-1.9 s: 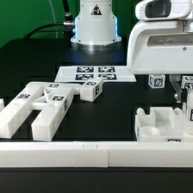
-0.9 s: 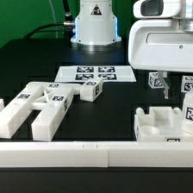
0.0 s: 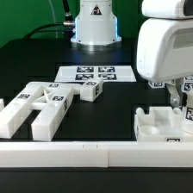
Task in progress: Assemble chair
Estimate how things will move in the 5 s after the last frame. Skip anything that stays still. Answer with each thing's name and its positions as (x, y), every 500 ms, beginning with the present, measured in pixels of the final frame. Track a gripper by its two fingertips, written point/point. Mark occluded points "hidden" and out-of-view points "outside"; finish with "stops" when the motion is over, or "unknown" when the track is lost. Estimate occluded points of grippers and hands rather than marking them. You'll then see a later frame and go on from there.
gripper: (183, 104)/outside (184, 105)/outside (189, 102)/outside (187, 99)/outside (186, 98)/outside (175, 98)/outside (181, 103)/outside (185, 105)/outside (185, 105)/outside (187, 103)/outside (185, 101)/outside

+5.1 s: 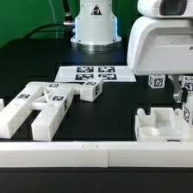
gripper: (185, 100)/outside (186, 99)/outside (178, 98)/outside (179, 101)/outside (187, 105)/outside (189, 107)/outside (191, 105)/outside (190, 104)/outside (190, 103)/outside (183, 102)/outside (175, 102)/outside

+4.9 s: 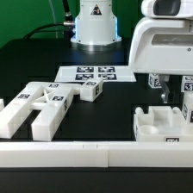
white chair seat: (164, 127) (164, 127) (164, 127) (164, 127) (164, 127) (162, 126) (158, 125) (155, 124) (154, 125) (152, 126) (152, 126)
white chair leg: (191, 113) (191, 113) (191, 113) (191, 113) (191, 113) (189, 114) (183, 115) (179, 115) (176, 115) (172, 115) (171, 115)
gripper: (174, 101)/outside (189, 104)/outside outside outside outside/(191, 96) outside/(191, 99) (186, 106)/(188, 99) (174, 105)/(182, 100) (171, 95)/(187, 86) (155, 75)/(172, 68) (145, 68)/(166, 62)

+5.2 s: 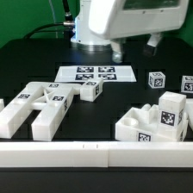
gripper: (122, 61)/(146, 55) (110, 59)/(135, 54) (74, 59)/(105, 54) (73, 59)/(105, 55) (65, 59)/(97, 57) (66, 53)/(96, 57) (66, 56)/(95, 60) (71, 61)/(98, 68) (69, 67)/(96, 71) (67, 70)/(94, 74) (70, 76)/(98, 78)

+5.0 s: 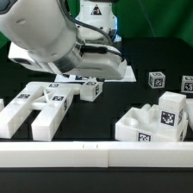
white chair leg: (92, 89) (92, 89) (92, 89) (92, 89) (92, 89) (92, 89) (93, 86) (96, 71) (100, 61) (105, 54) (108, 58)
gripper: (70, 76)/(98, 78) (72, 75)/(101, 78) (71, 79)/(100, 82) (75, 83)/(104, 85) (76, 86)/(105, 88) (81, 87)/(99, 89) (83, 87)/(96, 89) (88, 65)/(101, 66) (91, 58)/(105, 60) (95, 46)/(111, 47) (99, 50)/(116, 50)

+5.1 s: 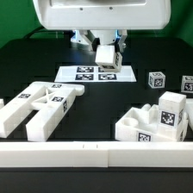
white chair leg: (109, 59) (111, 57) (110, 64) (110, 70) (116, 79) (127, 87) (134, 91) (135, 91) (132, 93) (132, 98) (131, 102)
gripper: (100, 50)/(116, 50) (101, 43)/(120, 43) (101, 51)/(120, 50) (100, 53)/(120, 53) (108, 59)/(129, 58) (120, 69)/(140, 69) (124, 73)/(143, 72) (126, 72)/(145, 72) (123, 75)/(142, 75) (122, 77)/(141, 77) (123, 83)/(142, 84)

